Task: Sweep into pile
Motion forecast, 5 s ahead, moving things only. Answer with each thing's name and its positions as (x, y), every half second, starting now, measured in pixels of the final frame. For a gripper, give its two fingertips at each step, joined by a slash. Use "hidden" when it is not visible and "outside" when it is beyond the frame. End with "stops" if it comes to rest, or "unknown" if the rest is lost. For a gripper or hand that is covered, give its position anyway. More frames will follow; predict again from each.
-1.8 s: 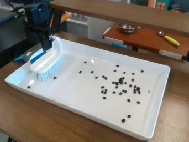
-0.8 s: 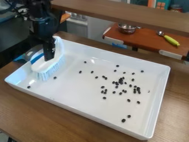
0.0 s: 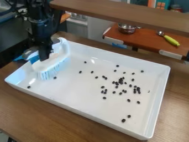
white scrub brush with grey handle: (48, 59) (56, 61) (81, 68) (100, 72) (92, 62) (83, 52) (75, 42) (60, 51) (61, 59) (76, 59) (102, 66)
black beans: (118, 85) (118, 85) (120, 86) (124, 88) (131, 92) (139, 96) (146, 99) stops
black robot gripper: (44, 60)/(38, 58) (52, 63)/(47, 61) (78, 71)/(71, 68) (99, 76)/(90, 72) (90, 64)/(81, 61) (80, 52)/(71, 50) (71, 40)/(61, 39) (58, 51)/(51, 49) (62, 60)/(54, 57) (78, 61)/(70, 59) (104, 68)/(94, 66)

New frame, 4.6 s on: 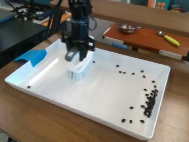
white scrub brush with grey handle: (79, 59) (107, 67) (129, 74) (132, 78) (135, 81) (118, 77) (86, 68) (57, 60) (46, 66) (46, 72) (57, 75)
black beans: (146, 99) (147, 100) (148, 100) (149, 100) stops
black robot gripper: (82, 61)/(73, 59) (109, 70)/(100, 68) (131, 78)/(121, 75) (133, 81)/(123, 78) (135, 85)/(126, 81) (116, 80)/(108, 77) (84, 71)/(77, 67) (54, 63)/(48, 60) (43, 68)/(38, 65) (43, 75)/(38, 72) (57, 83)/(49, 78)

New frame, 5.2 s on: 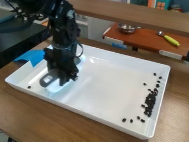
white scrub brush with grey handle: (62, 77) (73, 83) (83, 87) (95, 91) (104, 92) (114, 93) (121, 93) (123, 93) (111, 83) (93, 66) (80, 56)
black robot gripper: (62, 85)/(54, 81) (73, 92)/(65, 87) (83, 96)/(74, 90) (99, 100)/(88, 95) (112, 103)/(100, 97) (125, 105)/(111, 99) (134, 106)/(120, 100) (138, 104)/(123, 98) (121, 89)/(108, 88) (98, 70)/(88, 72) (81, 58)/(73, 61)

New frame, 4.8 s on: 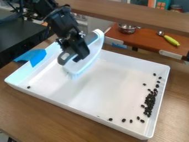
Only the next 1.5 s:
white scrub brush with grey handle: (82, 55) (76, 59) (72, 64) (67, 69)
black robot gripper: (85, 58)/(76, 61) (76, 57)/(68, 61) (68, 55)/(59, 60) (60, 53)/(50, 59)

